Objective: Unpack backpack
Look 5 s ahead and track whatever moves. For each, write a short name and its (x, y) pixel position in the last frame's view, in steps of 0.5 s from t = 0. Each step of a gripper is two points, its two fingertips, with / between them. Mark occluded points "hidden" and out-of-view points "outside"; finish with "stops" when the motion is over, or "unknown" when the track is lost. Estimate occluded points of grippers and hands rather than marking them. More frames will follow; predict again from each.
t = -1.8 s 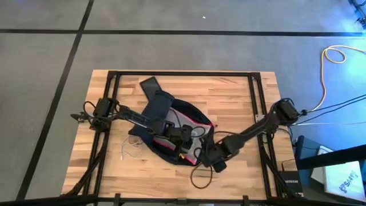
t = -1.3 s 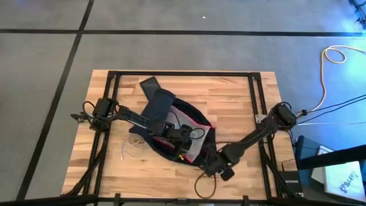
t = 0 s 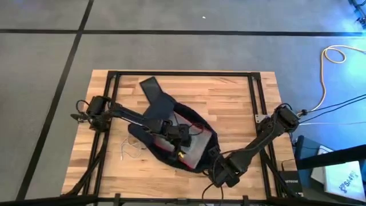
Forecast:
navy blue backpack: (174, 133) (177, 135) (177, 134) (180, 130) (206, 127) (214, 127) stops
clear pouch with pink trim: (184, 140) (185, 142) (186, 142) (187, 140) (207, 137) (212, 138) stops
left gripper: (180, 142)/(182, 137) (178, 144)/(183, 136) (164, 175)/(170, 162) (162, 152)/(164, 145) (185, 133)/(185, 126) (178, 124)/(176, 115) (156, 118)/(153, 107) (154, 108)/(149, 97) (156, 106)/(151, 97) (155, 104)/(152, 97) (154, 101)/(152, 97)
right gripper: (204, 165)/(205, 163) (202, 165)/(203, 163) (202, 165)/(203, 162) (201, 164)/(202, 162) (194, 168)/(196, 166) (193, 164)/(195, 159) (190, 158)/(194, 151) (183, 137)/(188, 129) stops

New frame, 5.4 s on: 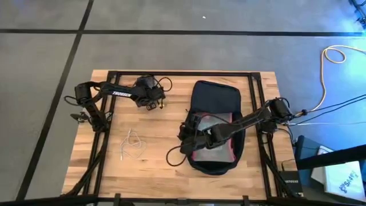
black tablet: (149, 87) (149, 90) (163, 111) (177, 131) (190, 146) (203, 152) (208, 141) (212, 135) (216, 136) (217, 135) (213, 134)
left gripper: (152, 99)/(151, 96) (153, 101)/(152, 97) (163, 119)/(162, 115) (173, 137)/(172, 133) (183, 149)/(182, 146) (191, 152)/(191, 149) (196, 140)/(196, 137) (200, 134)/(200, 132) (204, 136)/(204, 134) stops
right gripper: (182, 134)/(187, 127) (184, 138)/(188, 126) (198, 154)/(202, 140) (212, 169)/(216, 155) (221, 179)/(226, 165) (224, 179)/(229, 167) (225, 177)/(229, 167) (224, 175)/(229, 165) stops

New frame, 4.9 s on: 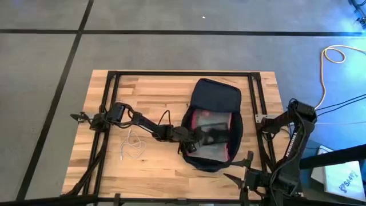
black tablet: (213, 134) (213, 136) (212, 140) stops
white charging cable: (132, 145) (132, 145) (132, 145) (132, 145) (132, 145) (132, 145) hidden hidden hidden (157, 144) (171, 143)
left gripper: (205, 137)/(205, 134) (205, 138)/(204, 135) (203, 142)/(204, 134) (198, 143)/(204, 132) (179, 139)/(188, 129) (137, 155)/(144, 141) (134, 153)/(139, 143) (131, 150)/(134, 145) (133, 149)/(134, 146) (147, 150)/(148, 148) (165, 147)/(166, 143)
right gripper: (223, 173)/(228, 163) (223, 173)/(228, 163) (223, 173)/(228, 163) (223, 173)/(228, 163) (223, 173)/(228, 163) (223, 173)/(228, 163) (222, 172)/(226, 161) (221, 170)/(224, 159) (219, 168)/(223, 157) stops

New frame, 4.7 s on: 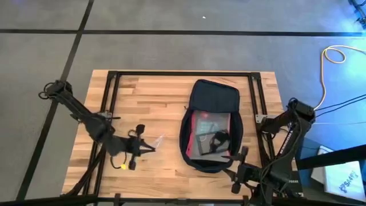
white charging cable: (157, 144) (181, 143) (204, 142) (222, 142) stops
left gripper: (156, 151)/(156, 149) (172, 144)/(174, 139) (188, 137)/(191, 129) (200, 130)/(205, 120) (197, 120)/(201, 112) (194, 111)/(196, 105) (193, 106)/(194, 103) (192, 107)/(193, 105) (189, 106)/(189, 104) (187, 106)/(188, 104) (191, 105)/(191, 103)
right gripper: (219, 168)/(222, 157) (220, 167)/(224, 156) (222, 166)/(225, 155) (224, 162)/(227, 151) (228, 146)/(231, 134) (232, 130)/(235, 118) (234, 121)/(237, 108) (234, 121)/(237, 108) (233, 122)/(236, 109) (232, 122)/(235, 110) (230, 121)/(234, 112)

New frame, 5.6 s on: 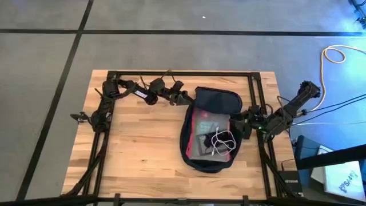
navy blue backpack: (212, 129) (214, 128) (214, 128) (213, 127) (213, 127) (213, 129) (213, 131) (212, 134) (210, 137) (208, 139) (206, 140)
clear pouch with pink trim: (209, 135) (209, 136) (209, 136) (209, 136) (209, 136) (209, 136) (209, 136) (208, 138) (207, 142) (207, 144) (206, 146)
black tablet: (212, 142) (212, 142) (212, 142) (212, 142) (212, 142) (212, 143) (211, 145) (211, 147) (210, 150) (210, 153) (209, 154)
white charging cable: (223, 142) (223, 142) (222, 142) (222, 142) (222, 142) (222, 143) (222, 144) (221, 146) (221, 149) (221, 152) (220, 153)
left gripper: (195, 104)/(196, 102) (199, 107)/(200, 104) (199, 107)/(200, 105) (197, 109)/(200, 106) (197, 110)/(199, 107) (195, 110)/(199, 105) (193, 108)/(198, 101) (188, 110)/(196, 100) (183, 114)/(193, 105) (182, 116)/(191, 108) (181, 117)/(189, 110)
right gripper: (229, 121)/(232, 114) (236, 119)/(238, 112) (236, 120)/(238, 115) (236, 121)/(238, 116) (237, 120)/(240, 113) (232, 120)/(238, 111) (223, 119)/(233, 110) (221, 118)/(231, 109) (220, 122)/(229, 112) (211, 128)/(223, 117) (210, 133)/(220, 122)

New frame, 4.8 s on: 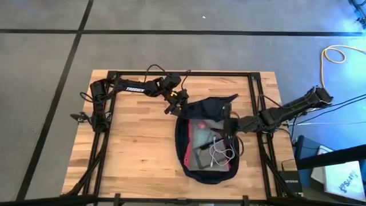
navy blue backpack: (208, 139) (204, 142) (204, 144) (204, 139) (201, 144) (201, 146) (203, 154) stops
clear pouch with pink trim: (207, 144) (205, 147) (205, 148) (205, 148) (204, 150) (204, 151) (202, 156) hidden hidden hidden hidden
black tablet: (210, 153) (208, 156) (208, 157) (208, 158) (206, 158) (206, 159) (205, 165) hidden hidden hidden hidden
white charging cable: (221, 152) (219, 155) (218, 156) (218, 156) (217, 157) (217, 159) (216, 166) hidden hidden hidden hidden
left gripper: (181, 117)/(189, 109) (180, 116)/(188, 110) (180, 113)/(187, 107) (178, 105)/(186, 98) (172, 101)/(185, 98) (174, 101)/(183, 97) (177, 97)/(183, 92) (174, 121)/(184, 114) (174, 138)/(187, 131) (182, 132)/(193, 128) (191, 125)/(199, 125)
right gripper: (210, 129)/(222, 118) (209, 137)/(219, 126) (210, 133)/(218, 125) (208, 132)/(217, 125) (202, 125)/(213, 125) (204, 142)/(213, 136) (212, 164)/(218, 154) (217, 170)/(220, 159) (221, 173)/(222, 160) (225, 164)/(226, 152) (229, 155)/(230, 145)

